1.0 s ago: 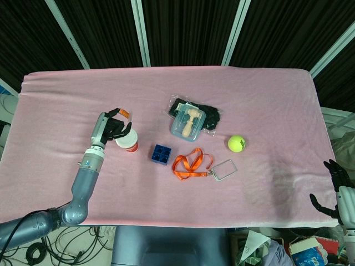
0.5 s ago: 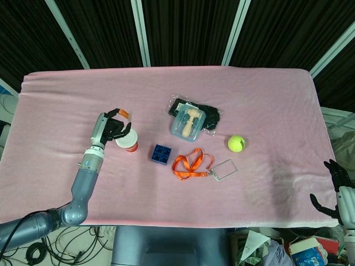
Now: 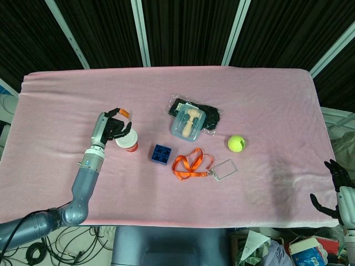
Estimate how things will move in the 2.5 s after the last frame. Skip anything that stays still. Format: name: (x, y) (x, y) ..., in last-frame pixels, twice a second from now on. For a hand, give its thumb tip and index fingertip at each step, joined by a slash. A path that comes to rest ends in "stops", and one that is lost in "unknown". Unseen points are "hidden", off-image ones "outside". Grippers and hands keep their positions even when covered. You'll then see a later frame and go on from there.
clear plastic straw: (130, 121) (130, 122) (128, 129) stops
left robot hand: (130, 122)/(129, 116) (131, 123)/(130, 117) (131, 123)/(130, 116) (131, 123)/(130, 113) (127, 124)/(125, 111) (103, 150)/(98, 114)

